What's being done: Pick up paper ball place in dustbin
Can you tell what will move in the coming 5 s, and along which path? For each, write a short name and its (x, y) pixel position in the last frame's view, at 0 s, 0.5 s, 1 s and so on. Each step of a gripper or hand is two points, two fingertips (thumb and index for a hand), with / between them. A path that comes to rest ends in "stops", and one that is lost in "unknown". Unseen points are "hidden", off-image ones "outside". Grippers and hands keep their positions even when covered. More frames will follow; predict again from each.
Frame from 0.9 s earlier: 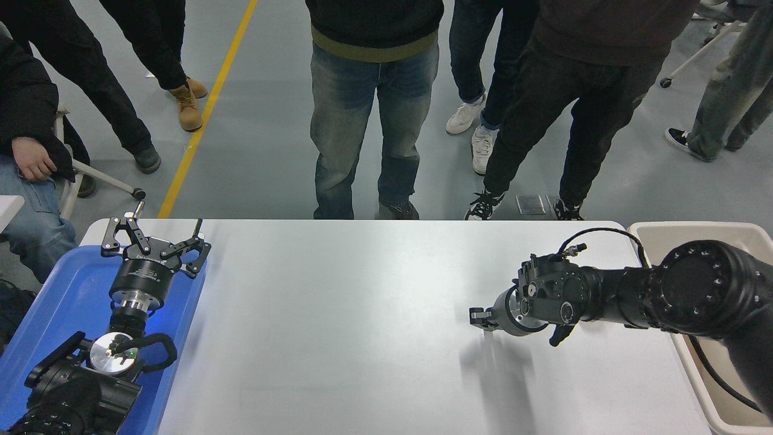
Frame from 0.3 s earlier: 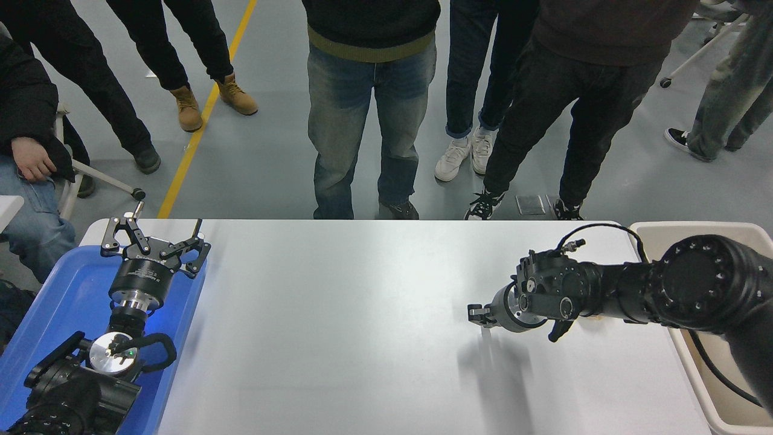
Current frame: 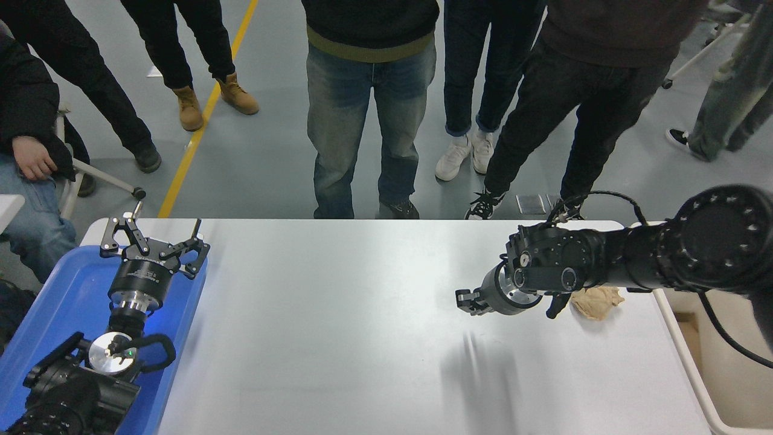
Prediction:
crumpled brown paper ball: (595, 298) (595, 298) (595, 298) (595, 298) (595, 298) (595, 298) (595, 298) (594, 298) (594, 286) (632, 240) (658, 214)
robot's right gripper: (455, 309)/(501, 308) (523, 257)/(578, 260) (562, 209)/(630, 209) (634, 204)/(706, 197) (647, 241)/(709, 238) (595, 274)/(645, 280) (577, 283)/(623, 293) (583, 296)/(597, 299) (592, 289)/(592, 289) (632, 241)/(632, 241) (660, 219)/(660, 219)

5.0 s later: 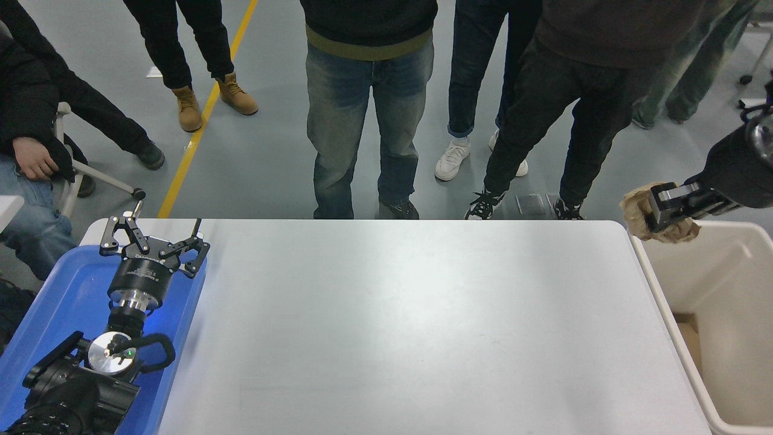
crumpled brown paper ball: (658, 214) (696, 204) (771, 202) hidden (771, 331) hidden hidden hidden hidden hidden hidden
left bystander's first hand: (58, 167)/(52, 175) (58, 167)/(52, 175) (59, 167)/(53, 176) (64, 157)/(58, 166) (62, 116)/(57, 128) (59, 104)/(53, 114) (70, 103)/(64, 114) outside outside outside outside
left bystander's second hand: outside outside outside outside outside (77, 182)/(83, 191) (88, 142)/(87, 152) (43, 122)/(41, 133) (71, 100)/(67, 112) (169, 75)/(163, 86) (176, 33)/(170, 42)
right bystander's hand: outside outside outside outside outside (691, 23)/(697, 37) (671, 68)/(676, 74) outside outside outside outside
robot's right gripper: (661, 219)/(661, 219) (699, 207)/(699, 207) outside outside outside outside outside (754, 310)/outside (723, 281)/(767, 318) (630, 243)/(682, 260) (548, 277)/(607, 271)

